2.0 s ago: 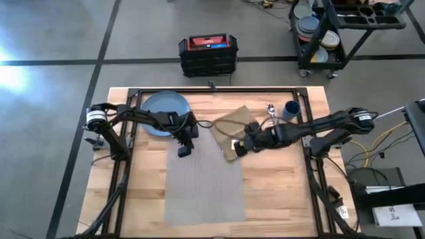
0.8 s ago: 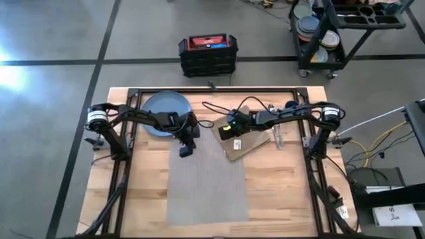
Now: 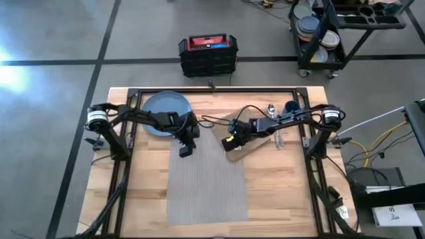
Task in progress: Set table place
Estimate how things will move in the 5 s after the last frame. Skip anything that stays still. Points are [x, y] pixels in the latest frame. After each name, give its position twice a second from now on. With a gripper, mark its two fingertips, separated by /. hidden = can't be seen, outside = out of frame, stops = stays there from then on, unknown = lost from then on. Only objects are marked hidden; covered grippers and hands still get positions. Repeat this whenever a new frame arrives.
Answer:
tan cloth napkin: [240, 134] [241, 139] [243, 144] [244, 149] [243, 147] [241, 145] [241, 145] [240, 144] [239, 143] stops
gray woven placemat: [207, 175] [204, 177] [201, 179] [197, 181] stops
left gripper: [190, 144]/[194, 142] [198, 141]/[203, 141] [206, 139]/[211, 139] [214, 136]/[220, 137] [212, 142]/[218, 144] [215, 151]/[219, 152] [220, 143]/[226, 141] [218, 145]/[224, 145] [216, 147]/[222, 148] [215, 143]/[221, 144] [216, 128]/[222, 130]
right gripper: [237, 137]/[240, 142] [244, 144]/[247, 148] [252, 150]/[253, 155] [259, 157]/[260, 161] [260, 152]/[261, 157] [258, 140]/[259, 144] [256, 139]/[258, 143] [256, 138]/[258, 142] [256, 137]/[258, 141] [255, 139]/[257, 143] [252, 146]/[254, 151]

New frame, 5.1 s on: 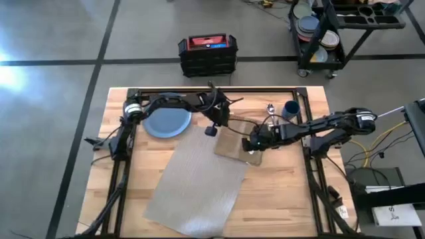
tan cloth napkin: [240, 140] [240, 140] [240, 139] [242, 138] [245, 137] [252, 133] [250, 133] [250, 133] [245, 136] [240, 138] [239, 139]
gray woven placemat: [199, 183] [199, 183] [199, 183] [202, 183] [206, 183] [216, 179] [214, 171] stops
left gripper: [216, 125]/[222, 127] [218, 126]/[224, 127] [207, 131]/[212, 132] [202, 143]/[207, 144] [199, 151]/[205, 153] [206, 145]/[211, 146] [201, 135]/[206, 135] [187, 149]/[193, 150] [187, 150]/[193, 150] [187, 150]/[193, 150] [197, 144]/[202, 143]
right gripper: [252, 147]/[254, 152] [253, 150]/[255, 155] [251, 147]/[253, 151] [255, 135]/[256, 140] [257, 126]/[259, 131] [254, 127]/[256, 131] [245, 131]/[248, 136] [240, 133]/[243, 138] [231, 138]/[234, 143] [222, 143]/[224, 147] [228, 130]/[231, 134]

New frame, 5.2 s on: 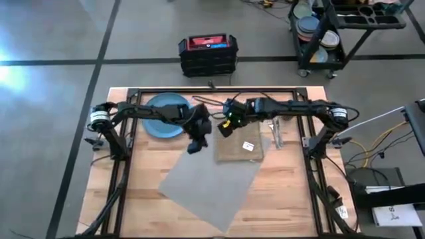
left gripper: [201, 141]/[207, 140] [206, 131]/[212, 129] [210, 121]/[218, 119] [213, 115]/[221, 113] [213, 116]/[220, 114] stops
right gripper: [232, 123]/[236, 127] [238, 120]/[243, 123] [245, 116]/[250, 120] [249, 114]/[255, 117] [251, 114]/[256, 117] stops

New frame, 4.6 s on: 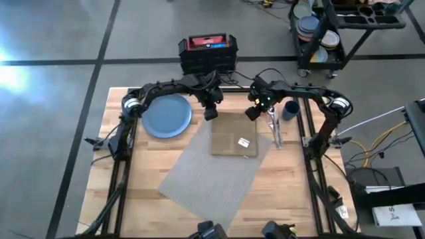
tan cloth napkin: [234, 134] [234, 134] [234, 134] [232, 139] [231, 144] [231, 146] stops
left gripper: [213, 114]/[217, 114] [213, 115]/[216, 115] [211, 115]/[213, 115] [209, 130]/[211, 130] [206, 137]/[208, 137] [206, 141]/[208, 141] [206, 143]/[209, 143] [206, 143]/[209, 143] [207, 144]/[210, 144] [207, 145]/[209, 145] [206, 152]/[209, 152]
right gripper: [253, 112]/[258, 116] [253, 113]/[256, 115] [252, 113]/[254, 115] [249, 124]/[251, 126] [250, 132]/[252, 134] [248, 137]/[250, 139] [246, 138]/[248, 140] [245, 139]/[247, 141] stops

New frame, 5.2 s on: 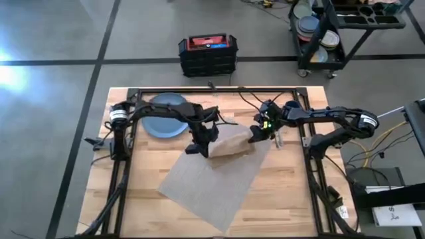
tan cloth napkin: [232, 149] [233, 150] [234, 151] [233, 150] [233, 150] [233, 150] [231, 151] [222, 154] [214, 157] [208, 157] [208, 157]
left gripper: [206, 157]/[209, 157] [209, 162]/[212, 162] [211, 164]/[213, 163] [208, 163]/[211, 162] [207, 158]/[210, 156] [211, 146]/[216, 146] [211, 150]/[215, 148] [201, 151]/[205, 150] [193, 152]/[197, 150] [191, 150]/[196, 147] [205, 149]/[211, 147]
right gripper: [248, 141]/[250, 143] [252, 144]/[254, 146] [253, 146]/[255, 148] [254, 145]/[256, 148] [256, 144]/[259, 148] [258, 149]/[261, 154] [255, 167]/[257, 172] [253, 171]/[255, 175] [252, 174]/[254, 178] [253, 172]/[255, 176] [252, 168]/[254, 172]

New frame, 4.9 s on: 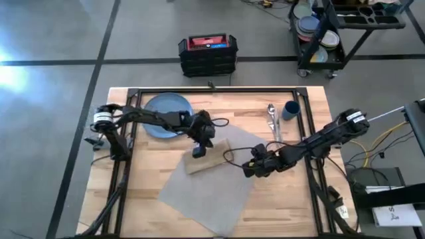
tan cloth napkin: [208, 157] [207, 157] [182, 159] [185, 158] [184, 157] [184, 156] [183, 155] [180, 156] stops
gray woven placemat: [214, 175] [214, 175] [210, 177] [211, 177] [212, 172] [212, 166] [212, 161] stops
left gripper: [207, 147]/[213, 145] [199, 155]/[203, 153] [179, 153]/[184, 153] [180, 152]/[185, 152] [182, 150]/[187, 150] [184, 148]/[189, 148] [186, 147]/[191, 147] [179, 151]/[185, 151] [178, 152]/[183, 152] [180, 153]/[185, 151] [182, 153]/[187, 151]
right gripper: [252, 168]/[254, 172] [252, 166]/[254, 170] [252, 167]/[254, 171] [254, 167]/[256, 171] [251, 160]/[254, 164] [249, 153]/[251, 157] [246, 146]/[248, 150] [246, 149]/[248, 153] stops

